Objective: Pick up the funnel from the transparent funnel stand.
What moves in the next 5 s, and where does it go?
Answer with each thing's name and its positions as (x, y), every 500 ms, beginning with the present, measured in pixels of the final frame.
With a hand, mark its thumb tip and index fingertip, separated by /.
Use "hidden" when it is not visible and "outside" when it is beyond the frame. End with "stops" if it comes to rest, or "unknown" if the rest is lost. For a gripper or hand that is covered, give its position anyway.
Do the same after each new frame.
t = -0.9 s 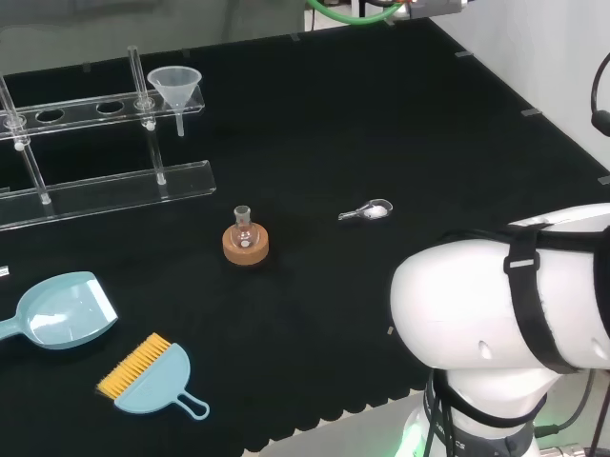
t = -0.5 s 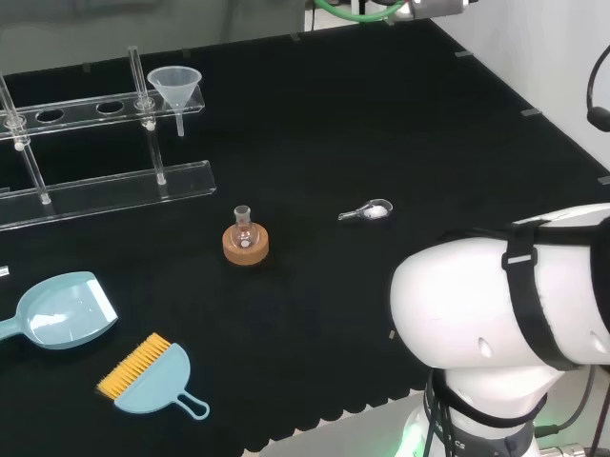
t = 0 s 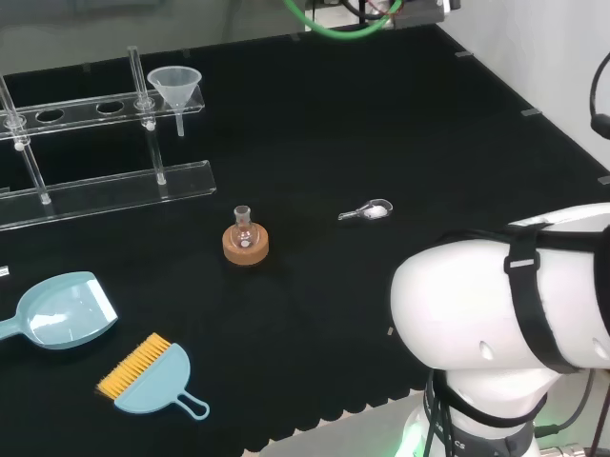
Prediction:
robot hand: outside outside outside (218, 13)/(284, 58) (178, 20)/(236, 56) (144, 29)/(194, 55) (152, 59)/(195, 73) (148, 78)/(185, 76) (149, 81)/(185, 78) (154, 92)/(188, 83) (140, 84)/(180, 82)

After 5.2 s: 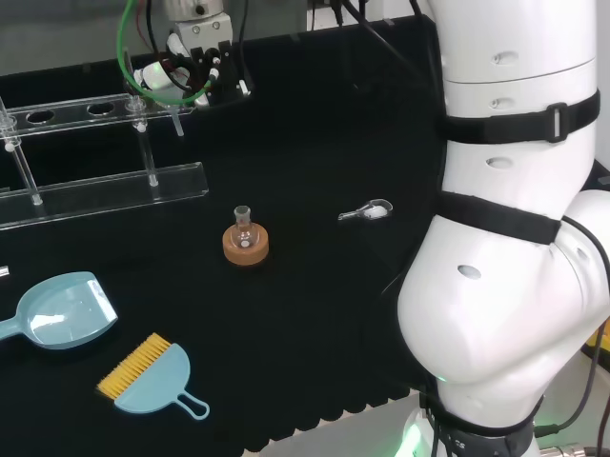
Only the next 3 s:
translucent plastic funnel: (166, 94) (165, 94) (167, 94) (166, 98) (163, 98) (157, 80) (153, 40)
robot hand: (134, 80)/(176, 81) (132, 70)/(173, 74) (127, 90)/(169, 81) (133, 97)/(173, 86) (138, 102)/(174, 90) (136, 91)/(171, 76) (132, 49)/(169, 36)

